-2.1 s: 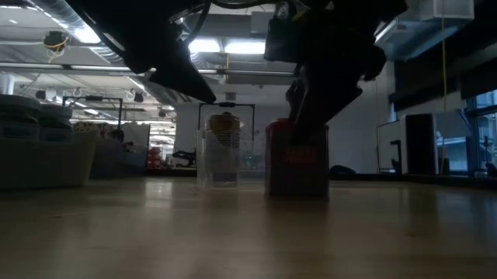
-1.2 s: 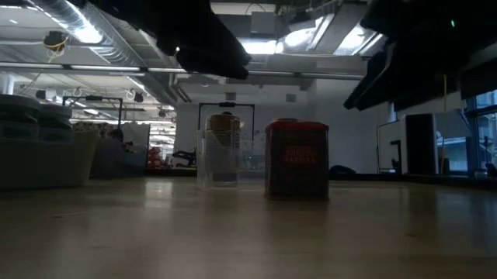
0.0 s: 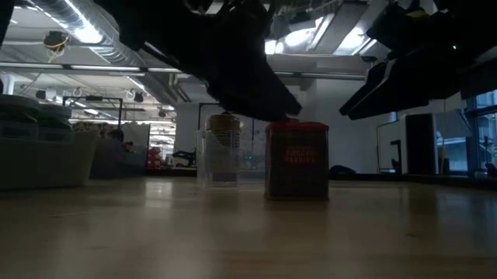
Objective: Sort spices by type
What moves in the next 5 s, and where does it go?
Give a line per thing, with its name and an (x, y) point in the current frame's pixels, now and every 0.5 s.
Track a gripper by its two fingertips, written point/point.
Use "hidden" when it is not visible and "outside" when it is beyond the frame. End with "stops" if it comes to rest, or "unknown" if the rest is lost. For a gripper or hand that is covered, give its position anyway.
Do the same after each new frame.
red smoked paprika tin: (297, 160) (297, 160) (297, 155) (298, 149) (287, 132) (228, 65) (188, 78) (151, 111) (134, 131) (131, 147) (130, 156)
robot's left gripper: (291, 122)/(302, 113) (290, 130)/(300, 123) (290, 143)/(300, 140) (297, 146)/(306, 144) (294, 117)/(301, 111) (230, 42)/(237, 38) (160, 58)/(172, 63) (134, 92)/(147, 101) (132, 118)/(145, 125) (125, 137)/(140, 143) (120, 143)/(135, 150)

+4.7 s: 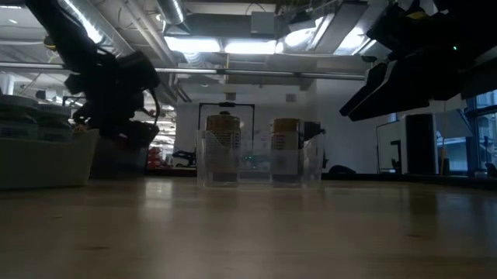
robot's left gripper: (121, 143)/(136, 149) (120, 143)/(138, 151) (139, 112)/(157, 117) (177, 87)/(188, 84) (189, 69)/(196, 59) (205, 78)/(212, 66) (208, 71)/(210, 47) (226, 49)/(229, 16) (256, 9)/outside (253, 18)/outside (253, 17)/outside
robot's right gripper: (352, 123)/(344, 117) (352, 123)/(344, 117) (352, 123)/(343, 117) (352, 123)/(343, 117) (357, 124)/(344, 119) (368, 106)/(345, 113) outside/(423, 33) outside outside outside outside

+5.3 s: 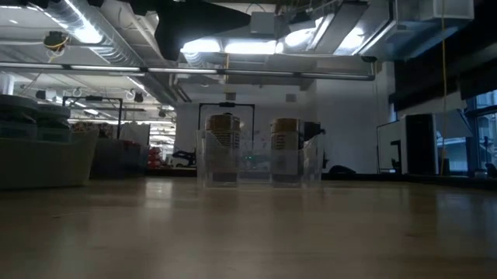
gold-lidded spice jar: hidden hidden hidden hidden (382, 56) (337, 64) (308, 49) (292, 57) (275, 75) (268, 96) (267, 120)
robot's left gripper: (253, 17)/outside (253, 17)/outside (253, 17)/outside (251, 26)/outside (246, 38)/outside (245, 43)/(255, 2) (245, 43)/(255, 2) (245, 43)/(255, 2) (245, 43)/(256, 2) (241, 52)/(253, 15) (228, 19)/outside
robot's right gripper: outside outside outside outside (435, 46)/(405, 52) (341, 78)/(337, 73) (305, 38)/(308, 40) (293, 59)/(299, 57) (270, 61)/(279, 63) (265, 99)/(272, 96) (263, 111)/(269, 107)

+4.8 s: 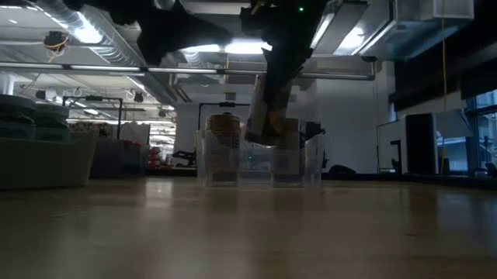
gold-lidded spice jar: (269, 109) (265, 137) (260, 149) stops
robot's left gripper: (235, 36)/outside (227, 25)/outside stops
robot's right gripper: (268, 105)/(274, 102) (264, 133)/(271, 127) (260, 142)/(270, 133) (270, 108)/(275, 104) (384, 2)/(353, 21) outside outside outside outside outside outside

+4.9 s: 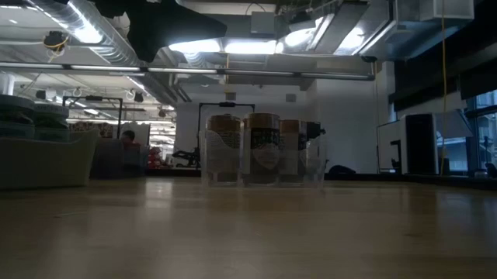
white-lidded bagel seasoning jar: hidden hidden hidden hidden (494, 144) (447, 146) (425, 147) stops
robot's left gripper: (229, 28)/outside (229, 28)/outside (229, 28)/outside (229, 28)/outside (229, 28)/outside (230, 30)/outside (230, 30)/outside (231, 34)/outside (264, 64)/(281, 21) (362, 36)/outside (409, 58)/(458, 22)
robot's right gripper: outside outside outside outside outside/(481, 110) (426, 118)/(399, 117) (439, 110)/(397, 110) outside outside outside outside

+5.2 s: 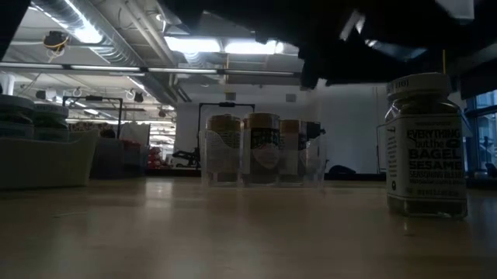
white-lidded bagel seasoning jar: (425, 147) (425, 147) (425, 147) (427, 145) (419, 78) (198, 0) (47, 23) (28, 31) (9, 39) hidden hidden
robot's left gripper: (420, 71)/(471, 41) (415, 92)/(463, 69) (412, 113)/(458, 95) (433, 102)/(469, 86) (430, 34)/(475, 2) outside outside (43, 18)/(46, 8) (36, 34)/(39, 27) (10, 74)/(15, 72) (6, 99)/(10, 99)

